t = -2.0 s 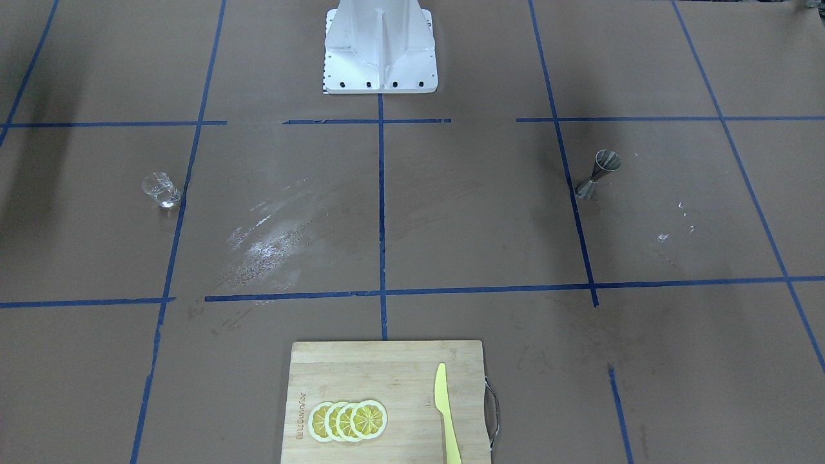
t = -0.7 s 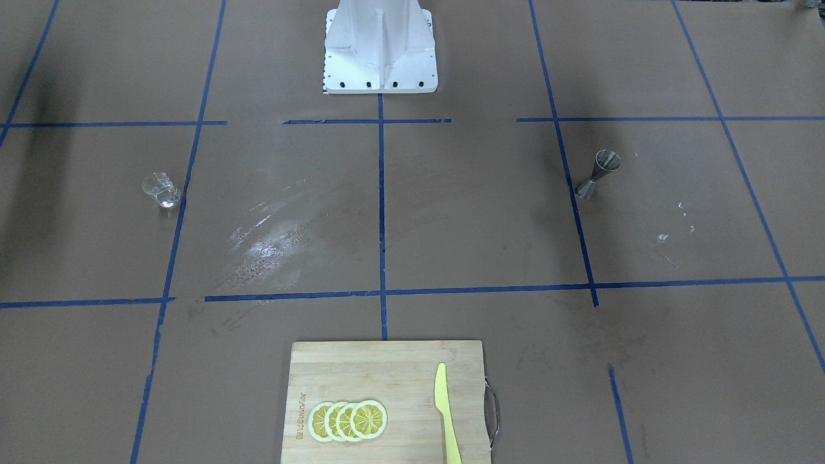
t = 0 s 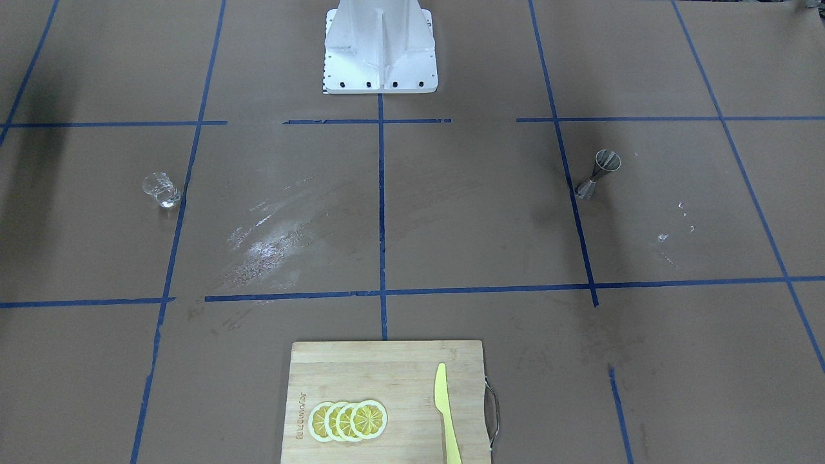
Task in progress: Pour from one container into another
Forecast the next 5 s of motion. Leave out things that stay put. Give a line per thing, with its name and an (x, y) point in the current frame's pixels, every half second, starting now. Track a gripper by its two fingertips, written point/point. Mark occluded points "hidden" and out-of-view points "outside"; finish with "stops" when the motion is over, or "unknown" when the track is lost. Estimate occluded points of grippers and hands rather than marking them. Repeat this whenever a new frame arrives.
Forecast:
steel jigger: (597, 174) (597, 174) (597, 174) (597, 174) (597, 174) (597, 174) (597, 174) (597, 174) (596, 172) (591, 164) (587, 155)
robot's left gripper: outside outside/(815, 154) (799, 183)/(740, 157) (751, 179)/(694, 158) (703, 172)/(652, 156) (663, 167)/(616, 154) (640, 171)/(594, 160) (624, 177)/(580, 168) (613, 186)/(574, 178) (600, 189)/(586, 186) (598, 183)/(588, 180)

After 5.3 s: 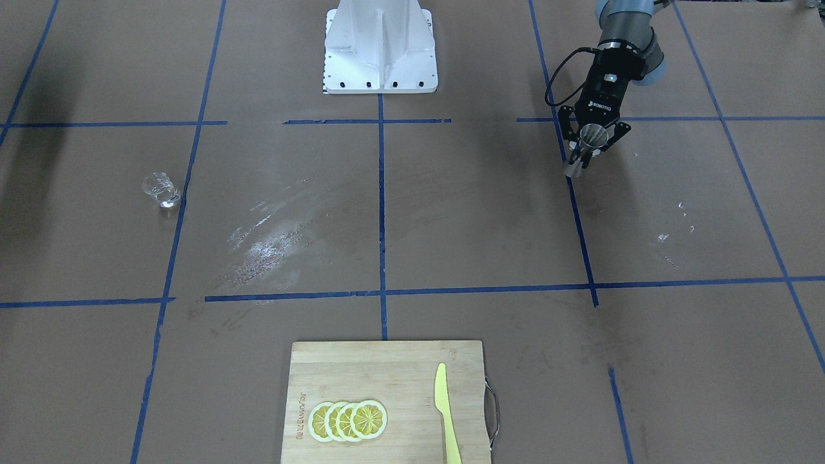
steel jigger: (584, 150) (521, 147) (459, 145) (413, 145) (392, 150) (385, 153) stops
robot's left gripper: (584, 168)/(574, 165) (533, 151)/(524, 145) (469, 147)/(464, 139) (394, 164)/(391, 155) (381, 168)/(378, 159) stops
robot's right gripper: outside outside outside outside outside (58, 149)/outside (110, 169)/(50, 176) (149, 173)/(94, 174) (170, 181)/(119, 181) (177, 186)/(127, 187) (177, 193)/(129, 193)

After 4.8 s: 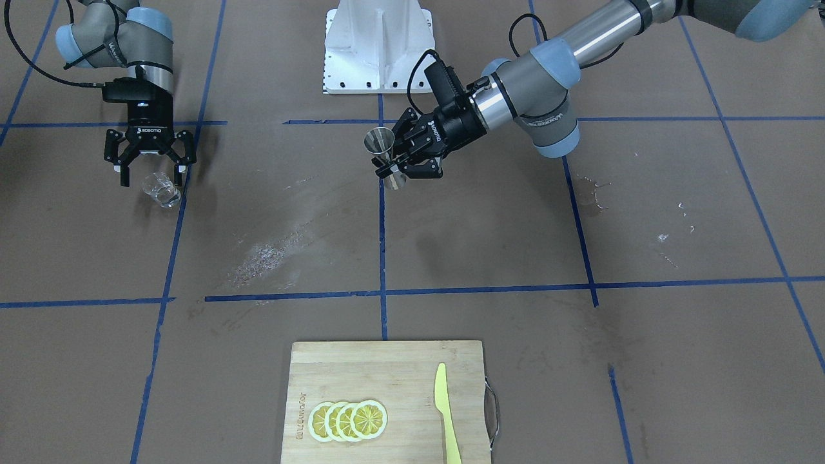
clear glass measuring cup: (161, 191) (161, 191) (160, 189) (159, 185) (161, 182) (174, 182) (195, 180) (239, 170) (277, 157) (308, 140) (333, 126)
robot's right gripper: (176, 188)/(127, 188) (183, 198)/(136, 198) (174, 204)/(143, 204) (173, 204)/(148, 204) (170, 195)/(143, 197) (178, 187)/(148, 189) (209, 206)/(177, 209) (251, 193)/(216, 195) (295, 176)/(263, 178) (328, 153)/(299, 154) (346, 147)/(319, 147)

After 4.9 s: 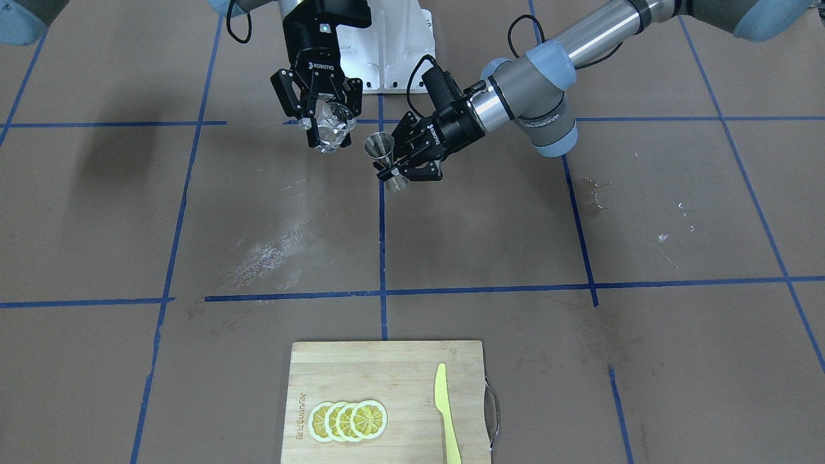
robot's right gripper: (344, 148)/(316, 148) (348, 148)/(322, 147) (350, 148)/(326, 146) (351, 149)/(328, 146) (351, 148)/(331, 143) (347, 147)/(331, 140) stops

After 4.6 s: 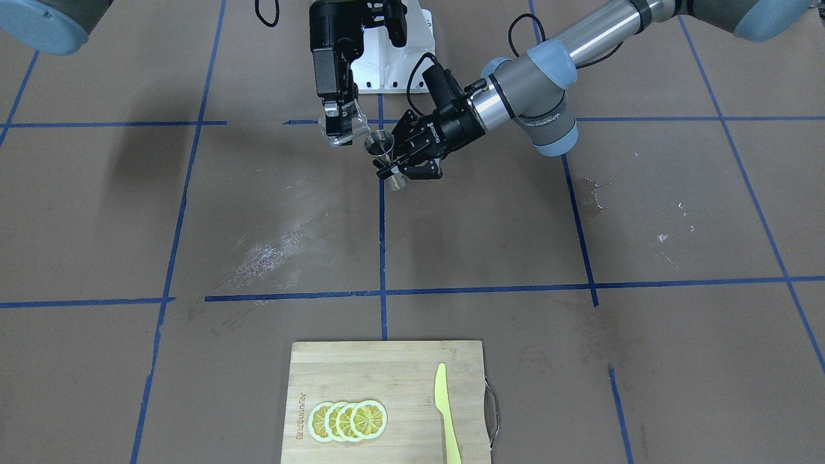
steel jigger: (387, 160) (387, 160) (387, 160) (388, 159) (395, 158) (407, 158) (420, 157) (475, 153) (553, 146) (591, 144) (606, 147)
clear glass measuring cup: (344, 124) (349, 121) (354, 118) (358, 115) (344, 121) (316, 135) (287, 150) (277, 155) stops
robot's left gripper: (380, 175)/(377, 166) (380, 175)/(377, 166) (381, 175)/(377, 166) (381, 174)/(378, 165) (381, 173)/(378, 165) (383, 174)/(379, 165) (403, 176)/(399, 167) (454, 169)/(449, 159) (541, 162)/(535, 154) (605, 165)/(596, 158) (615, 171)/(606, 165)
robot's right gripper: (344, 146)/(335, 137) (345, 146)/(336, 137) (356, 139)/(346, 130) (362, 136)/(346, 128) (358, 141)/(335, 137) (328, 158)/(298, 161) (300, 174)/(268, 180) stops

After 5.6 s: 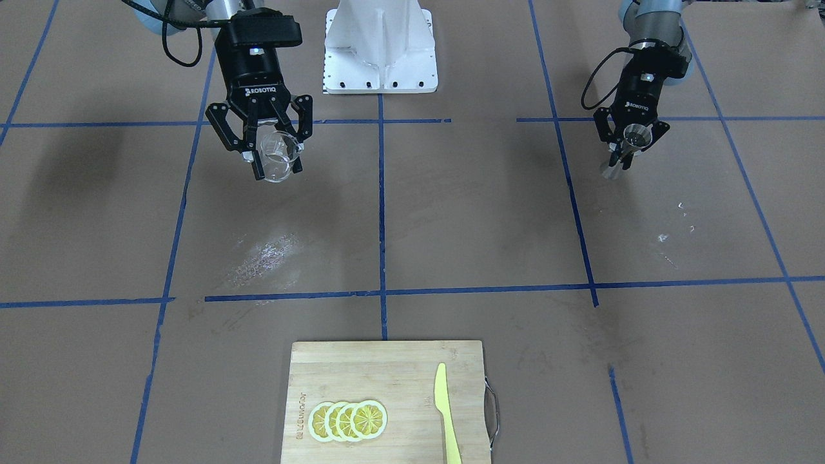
steel jigger: (625, 150) (621, 157) (616, 164) (610, 166) (602, 166) stops
robot's left gripper: (625, 169)/(614, 166) (629, 175)/(618, 173) (619, 181)/(609, 179) (610, 183)/(600, 181) (602, 182)/(593, 180) (598, 181)/(588, 179) (595, 181)/(585, 179) (595, 182)/(585, 179) (598, 182)/(582, 178) (615, 178)/(576, 169) (633, 167)/(591, 156)

